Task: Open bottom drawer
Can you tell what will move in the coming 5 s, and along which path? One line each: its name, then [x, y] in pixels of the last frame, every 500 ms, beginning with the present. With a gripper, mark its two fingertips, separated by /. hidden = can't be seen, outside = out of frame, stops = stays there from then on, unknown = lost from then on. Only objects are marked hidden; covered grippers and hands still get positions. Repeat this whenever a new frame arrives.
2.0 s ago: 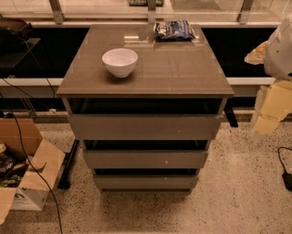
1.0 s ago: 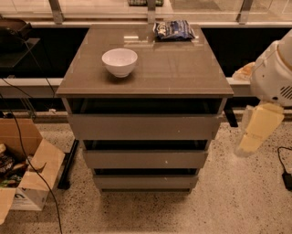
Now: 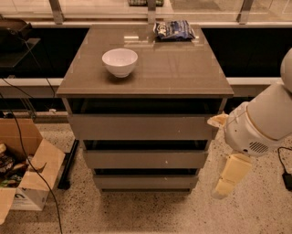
robot gripper with yellow fingers: [208, 122]/[216, 197] [200, 129]/[205, 199] [192, 136]/[194, 201] [190, 142]/[190, 201] [189, 148]/[186, 200] [186, 152]/[181, 199] [182, 151]/[176, 196] [183, 157]/[174, 199] [184, 160]/[173, 197] [185, 162]/[172, 195] [184, 164]/[171, 196]

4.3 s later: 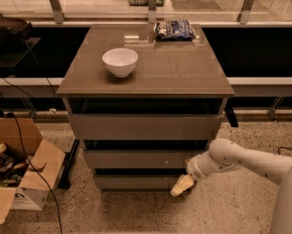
robot gripper with yellow fingers: [185, 161]/[173, 194] [184, 164]/[171, 196] [184, 166]/[170, 197] [183, 168]/[168, 198] [180, 171]/[165, 199] [179, 173]/[164, 199] [177, 174]/[163, 198] [176, 174]/[163, 197] [175, 176]/[162, 197] [175, 179]/[164, 196] [175, 182]/[167, 195]

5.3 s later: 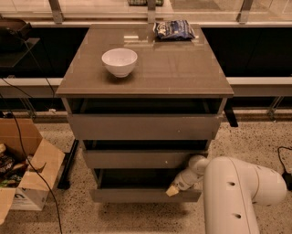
grey drawer: [145, 186] [145, 186] [145, 186] [145, 187] [145, 191] [145, 193] [145, 194] [145, 195] [145, 195] [145, 196] [145, 201]
robot gripper with yellow fingers: [174, 184]/[168, 195] [174, 182]/[164, 200] [174, 183]/[164, 203] [173, 185]/[165, 205] [173, 192]/[168, 207] [174, 197]/[168, 214] [174, 198]/[167, 218] [174, 198]/[165, 221] [173, 198]/[165, 223] [176, 204]/[168, 229] [179, 213]/[171, 232]

